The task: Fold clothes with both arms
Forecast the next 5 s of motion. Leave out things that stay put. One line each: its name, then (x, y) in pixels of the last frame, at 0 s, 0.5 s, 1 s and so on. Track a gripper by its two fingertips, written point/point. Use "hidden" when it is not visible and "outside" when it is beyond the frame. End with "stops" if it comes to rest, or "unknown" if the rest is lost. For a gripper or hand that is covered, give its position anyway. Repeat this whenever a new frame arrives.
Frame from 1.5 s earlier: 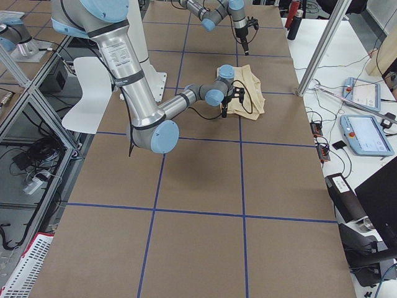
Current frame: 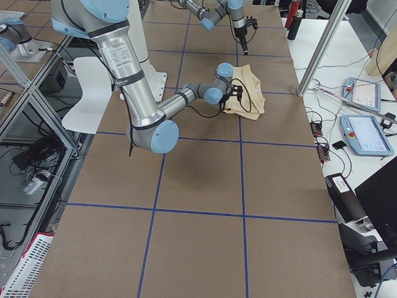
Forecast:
pale yellow shirt: (242, 92) (228, 96) (214, 100) (200, 104) (193, 106) (187, 107) stops
robot's left gripper: (243, 48)/(245, 55) (243, 48)/(245, 55) (242, 47)/(244, 53) (242, 46)/(244, 53) (236, 49)/(238, 56) (210, 62)/(212, 67) (194, 71)/(196, 74) (194, 75)/(196, 79) (197, 76)/(200, 80) stops
robot's right gripper: (221, 109)/(221, 109) (204, 103)/(204, 103) (173, 105)/(173, 106) (152, 98)/(152, 98) (170, 90)/(166, 98) (205, 81)/(200, 95) (218, 83)/(214, 97) stops

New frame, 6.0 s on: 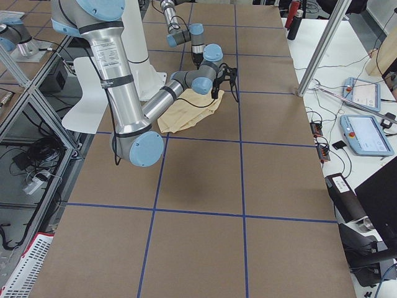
pale yellow shirt: (189, 107) (190, 106) (192, 104) (201, 102) (211, 99) (218, 97) stops
robot's left gripper: (201, 80)/(202, 82) (202, 81)/(202, 82) (211, 80)/(211, 80) (226, 82)/(226, 83) (238, 81)/(238, 81) (248, 82)/(248, 82) (250, 82)/(250, 82) (249, 75)/(252, 77) (240, 63)/(243, 66) (236, 55)/(238, 58) (235, 54)/(237, 57)
robot's right gripper: (219, 83)/(216, 98) (220, 84)/(217, 98) (220, 84)/(217, 98) (221, 84)/(218, 98) (222, 84)/(218, 98) (222, 85)/(218, 99) (221, 85)/(218, 99) (219, 86)/(217, 100) (215, 89)/(216, 100) (212, 97)/(215, 106) (211, 98)/(215, 106)

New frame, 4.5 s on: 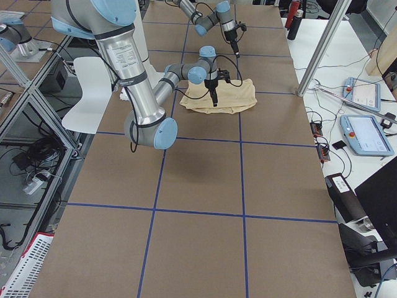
robot's right gripper: (212, 96)/(215, 106) (211, 98)/(215, 106) (209, 101)/(213, 109) (208, 105)/(212, 113) (212, 108)/(216, 116) (214, 110)/(219, 119) (217, 117)/(222, 125) (218, 106)/(224, 115) (226, 95)/(232, 104) (234, 101)/(240, 109) (235, 105)/(241, 113)

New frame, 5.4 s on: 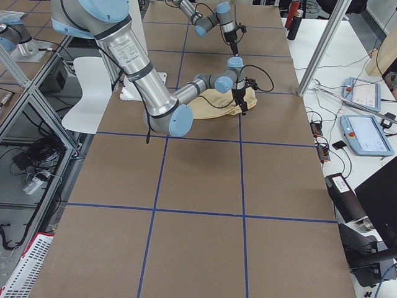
robot's left gripper: (235, 57)/(237, 60) (235, 57)/(237, 60) (236, 56)/(237, 59) (236, 53)/(237, 55) (236, 51)/(237, 53) (236, 51)/(237, 52) (236, 51)/(237, 52) (236, 51)/(237, 52) (236, 49)/(237, 50) (235, 49)/(236, 50) (231, 50)/(233, 50)
robot's right gripper: (239, 108)/(245, 116) (250, 116)/(257, 124) (256, 109)/(264, 118) (251, 102)/(258, 111) (245, 94)/(251, 103) (244, 95)/(250, 104) (244, 99)/(250, 108) (246, 102)/(252, 111) (250, 107)/(256, 116) (255, 110)/(262, 119) (250, 102)/(258, 112)

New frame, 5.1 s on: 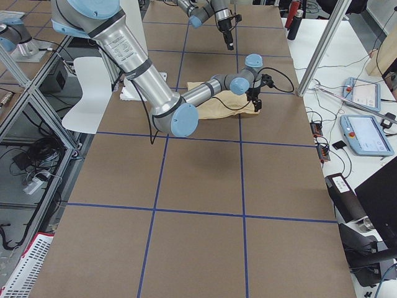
robot's left gripper: (226, 51)/(229, 51) (204, 64)/(209, 64) (188, 78)/(194, 79) (188, 83)/(193, 86) (188, 84)/(193, 87) (187, 85)/(192, 87) stops
robot's right gripper: (246, 101)/(253, 111) (231, 101)/(233, 115) (220, 98)/(220, 113) (220, 97)/(219, 111) (220, 97)/(219, 111) (220, 96)/(219, 111) (220, 96)/(219, 110) (219, 94)/(217, 108) (210, 92)/(206, 105) (200, 95)/(195, 106) (198, 100)/(192, 110)

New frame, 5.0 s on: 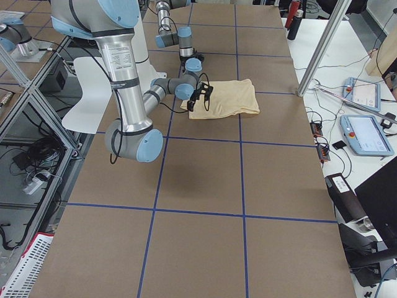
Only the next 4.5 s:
robot's left gripper: (189, 86)/(189, 86) (189, 86)/(189, 86) (189, 86)/(189, 86) (189, 86)/(189, 86) (189, 86)/(190, 86) (189, 86)/(190, 86) (189, 85)/(189, 86) (178, 84)/(178, 84) (175, 81)/(176, 81) (191, 75)/(191, 75)
robot's right gripper: (197, 100)/(192, 111) (194, 103)/(188, 113) (192, 105)/(186, 114) (191, 107)/(186, 114) (190, 109)/(187, 113) (189, 108)/(189, 109) (189, 104)/(189, 105) (184, 101)/(184, 102) (183, 97)/(183, 97) (202, 92)/(201, 92)

